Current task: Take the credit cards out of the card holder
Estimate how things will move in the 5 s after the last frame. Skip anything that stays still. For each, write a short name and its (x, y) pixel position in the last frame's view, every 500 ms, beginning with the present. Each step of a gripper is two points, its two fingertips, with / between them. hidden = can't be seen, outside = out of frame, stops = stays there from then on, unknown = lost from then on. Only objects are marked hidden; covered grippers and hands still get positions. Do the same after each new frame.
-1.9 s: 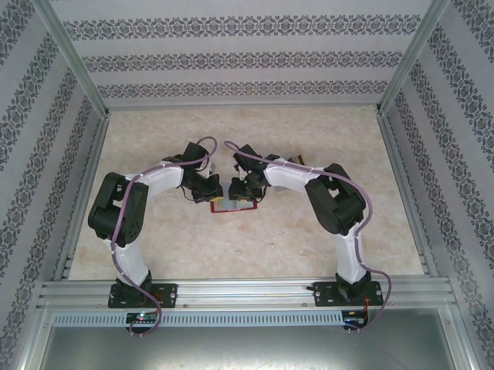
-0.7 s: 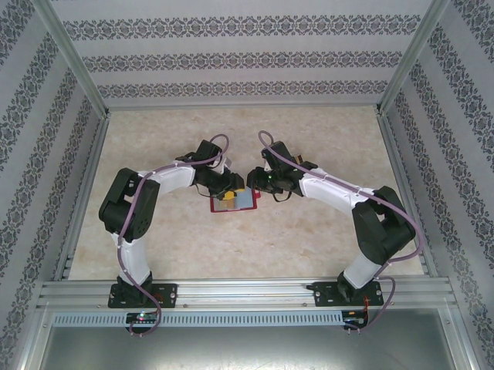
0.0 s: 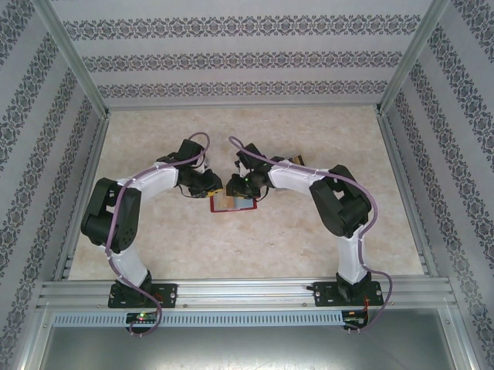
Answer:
robot's left gripper: (217, 192)/(221, 189) (217, 196)/(221, 193) (218, 197)/(222, 194) (217, 199)/(223, 196) (217, 199)/(222, 196) (217, 199)/(223, 197) (220, 198)/(220, 198) (225, 195)/(231, 192) (235, 190)/(243, 185) (238, 193)/(246, 187) (233, 191)/(240, 187)
robot's right gripper: (229, 194)/(235, 196) (232, 197)/(236, 198) (234, 198)/(237, 198) (234, 198)/(237, 198) (235, 198)/(237, 198) (235, 198)/(237, 198) (234, 198)/(237, 198) (239, 183)/(245, 184) (247, 181)/(252, 183) (249, 187)/(255, 188) (249, 185)/(254, 186)

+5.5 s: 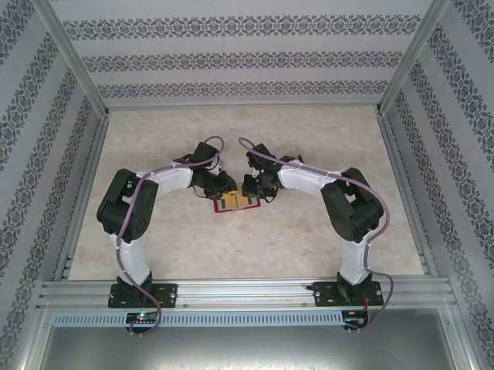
orange card with black stripe: (245, 195) (243, 195) (242, 195) (241, 195) (241, 195) (232, 196) (229, 186) (225, 173) (236, 156) (239, 151) (261, 146)
robot's left gripper: (232, 194)/(236, 192) (232, 197)/(237, 194) (233, 198)/(238, 195) (235, 195)/(237, 194) (235, 195)/(236, 194) (228, 195)/(228, 195) (212, 189)/(212, 189) (221, 173)/(221, 173) (230, 158)/(230, 157) (232, 154)/(232, 153) (214, 166)/(228, 155)
robot's right gripper: (246, 194)/(251, 195) (247, 196)/(251, 197) (244, 196)/(248, 197) (245, 196)/(249, 197) (245, 196)/(249, 197) (245, 196)/(249, 197) (240, 189)/(248, 191) (235, 161)/(248, 168) (238, 145)/(242, 152) (242, 145)/(243, 147) (259, 142)/(259, 143)

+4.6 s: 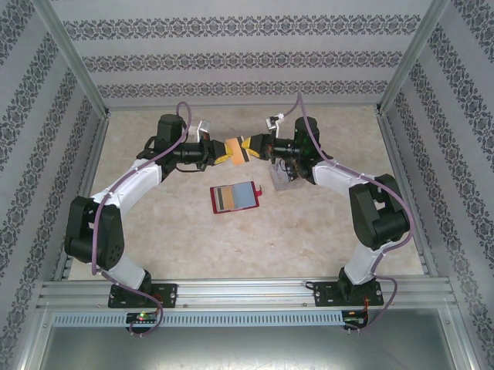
orange card with black stripe: (238, 151) (267, 145) (300, 160) (300, 162) (299, 165) stops
robot's left gripper: (232, 153)/(232, 153) (208, 171)/(225, 159) (197, 180)/(219, 169) (197, 181)/(219, 171) (198, 182)/(220, 171) (198, 182)/(220, 171) (189, 186)/(211, 174) (179, 190)/(201, 177) (186, 192)/(203, 179) (208, 195)/(214, 190) (217, 196)/(221, 193)
robot's right gripper: (242, 146)/(242, 146) (270, 141)/(270, 141) (303, 150)/(303, 150) (309, 154)/(309, 154) (306, 155)/(307, 155) (303, 154)/(313, 155) (245, 176)/(257, 175) (224, 196)/(235, 195) (228, 196)/(236, 195) (229, 194)/(237, 194) (226, 186)/(231, 187)

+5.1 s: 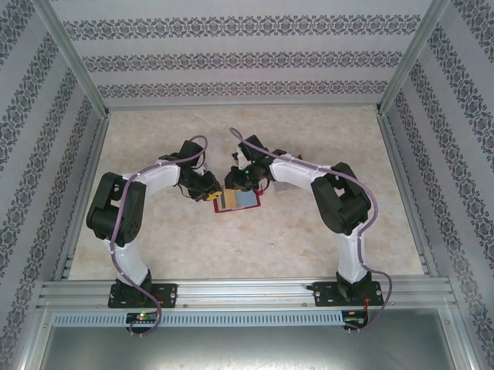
robot's right gripper: (227, 187)/(231, 188) (229, 192)/(233, 192) (231, 193)/(235, 194) (232, 194)/(237, 195) (234, 195)/(239, 195) (239, 195)/(242, 196) (237, 198)/(240, 199) (235, 196)/(238, 197) stops

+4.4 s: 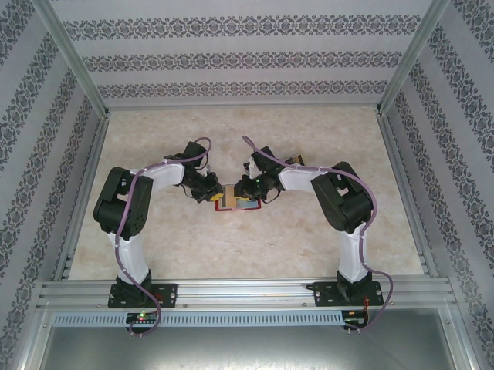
orange card with black stripe: (229, 197) (231, 196) (233, 195) (235, 194) (234, 194) (234, 193) (236, 193) (246, 181) (271, 163) (302, 157) (302, 162)
robot's left gripper: (221, 197)/(222, 196) (220, 197)/(222, 196) (220, 197)/(222, 196) (220, 197)/(222, 195) (225, 190)/(227, 188) (224, 197)/(226, 196) (224, 197)/(226, 196) (222, 189)/(227, 186) (200, 165)/(217, 158) (179, 173)/(204, 163) (181, 175)/(206, 166)
robot's right gripper: (235, 196)/(238, 197) (234, 195)/(236, 196) (235, 195)/(236, 195) (241, 194)/(241, 194) (241, 194)/(241, 194) (237, 192)/(241, 194) (238, 193)/(238, 193) (249, 183)/(250, 183) (276, 158)/(276, 158) (306, 154)/(306, 154) (305, 159)/(306, 159)

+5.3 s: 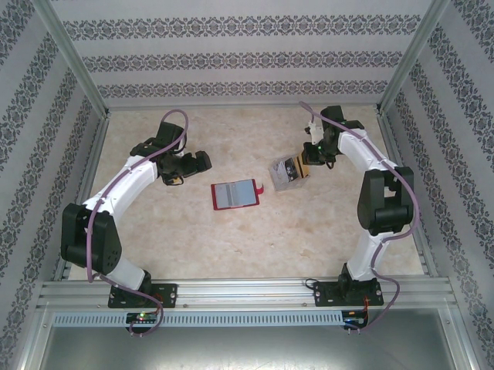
robot's left gripper: (182, 176)/(206, 167) (180, 184)/(205, 174) (174, 202)/(198, 190) (177, 203)/(199, 190) (192, 203)/(204, 193) (211, 196)/(217, 191) (219, 194)/(224, 190) (222, 194)/(226, 191) (240, 188)/(247, 182) (238, 192)/(249, 184) (215, 190)/(223, 186)
robot's right gripper: (305, 162)/(306, 162) (286, 159)/(297, 159) (231, 200)/(244, 198) (227, 200)/(239, 198) (234, 199)/(244, 197) (238, 198)/(244, 197) (238, 197)/(244, 196) (237, 197)/(244, 196) (253, 182)/(263, 183) (257, 184)/(266, 185) (232, 186)/(238, 187)

